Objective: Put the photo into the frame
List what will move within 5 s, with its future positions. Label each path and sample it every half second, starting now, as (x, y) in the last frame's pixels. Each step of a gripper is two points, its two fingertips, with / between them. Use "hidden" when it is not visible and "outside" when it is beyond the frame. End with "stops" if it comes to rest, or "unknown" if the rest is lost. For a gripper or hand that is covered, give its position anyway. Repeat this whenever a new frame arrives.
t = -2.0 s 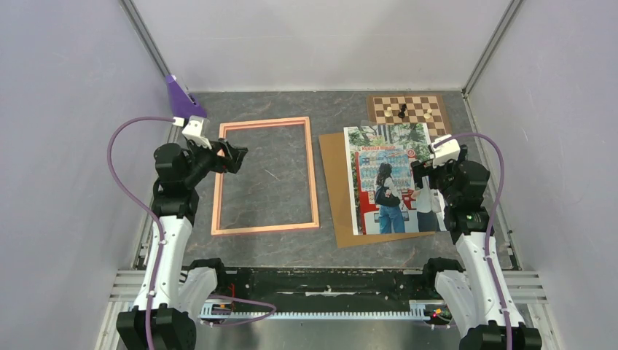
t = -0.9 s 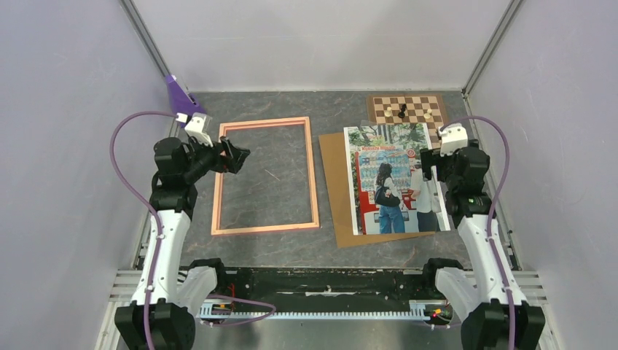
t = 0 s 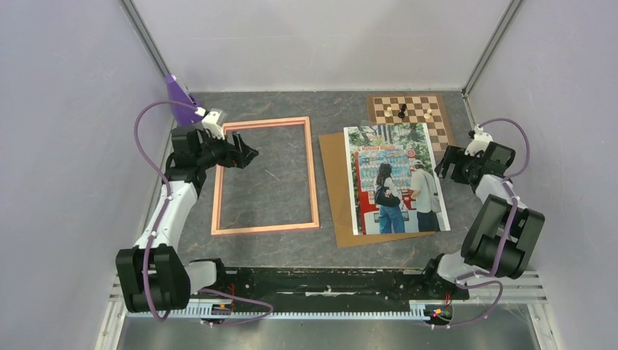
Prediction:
robot's left gripper: (239, 148)/(257, 152) (242, 148)/(261, 152) (244, 148)/(262, 153) (247, 148)/(266, 154) (249, 148)/(268, 154) (251, 147)/(270, 154) (254, 149)/(273, 157) (276, 140)/(294, 150) (309, 123)/(324, 132) (326, 120)/(340, 130) (330, 126)/(342, 137)
robot's right gripper: (435, 168)/(458, 172) (435, 163)/(451, 167) (433, 162)/(446, 165) (432, 160)/(441, 162) (438, 156)/(442, 157) (437, 155)/(439, 156) (437, 153)/(437, 154) (442, 141)/(442, 141) (443, 131)/(443, 131) (438, 126)/(438, 126) (431, 127)/(431, 127)

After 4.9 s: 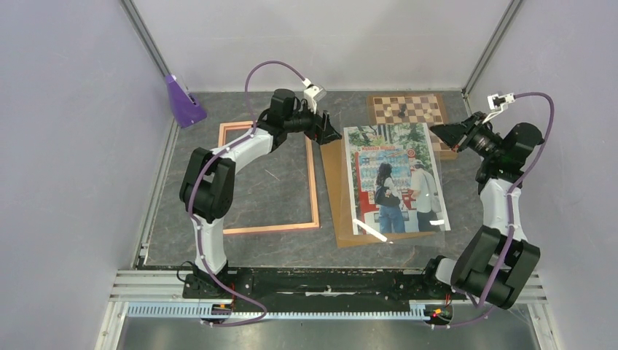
clear acrylic sheet: (392, 168) (391, 165) (390, 164) (390, 163) (390, 164) (387, 165) (381, 169) (377, 172) stops
robot's left gripper: (330, 126)/(341, 136) (335, 132)/(343, 143) (341, 135)/(344, 146) (343, 143)/(343, 147) (339, 145)/(339, 145) (333, 145)/(333, 145) (323, 152)/(323, 152) (320, 157)/(320, 157) (319, 159)/(319, 159) (320, 158)/(320, 158) (316, 154)/(316, 154)
robot's right gripper: (431, 127)/(431, 127) (432, 121)/(432, 121) (431, 117)/(431, 117) (432, 116)/(432, 116) (435, 117)/(435, 117) (427, 129)/(437, 125) (422, 136)/(439, 128) (409, 157)/(424, 147) (400, 172)/(410, 155) (397, 173)/(399, 163) (398, 172)/(398, 170)

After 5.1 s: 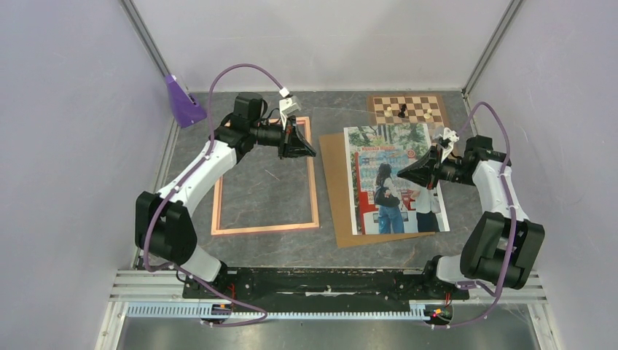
clear acrylic sheet: (373, 174) (374, 174) (375, 173) (376, 173) (377, 173) (376, 172) (367, 170) (320, 169) (295, 171) (280, 173) (270, 174)
robot's left gripper: (316, 154)/(316, 154) (315, 149)/(317, 157) (318, 150)/(320, 161) (321, 155)/(323, 167) (328, 166)/(329, 168) (328, 166)/(328, 166) (316, 156)/(316, 156) (282, 154)/(282, 154) (266, 157)/(266, 157) (253, 161)/(253, 161) (245, 160)/(245, 160)
robot's right gripper: (398, 172)/(398, 171) (402, 169)/(402, 169) (403, 168)/(403, 168) (403, 167)/(403, 167) (403, 167)/(403, 167) (402, 171)/(405, 160) (406, 174)/(414, 154) (407, 177)/(415, 158) (397, 165)/(414, 146) (390, 170)/(407, 152) (388, 173)/(405, 155)

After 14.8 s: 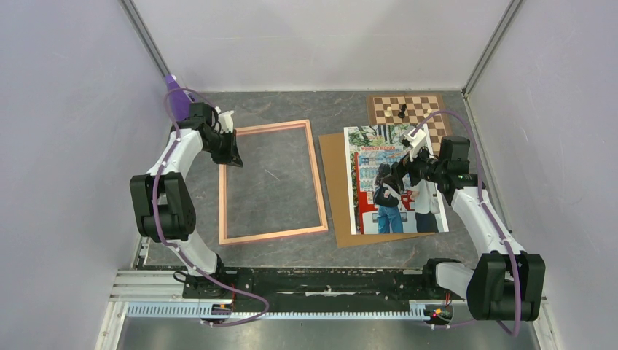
robot's right gripper: (382, 179)/(399, 161) (382, 179)/(399, 160) (368, 187)/(382, 165) (341, 189)/(353, 165) (328, 183)/(341, 159) (324, 183)/(336, 159) (303, 179)/(314, 155) (288, 185)/(297, 161) (274, 192)/(281, 168) stops

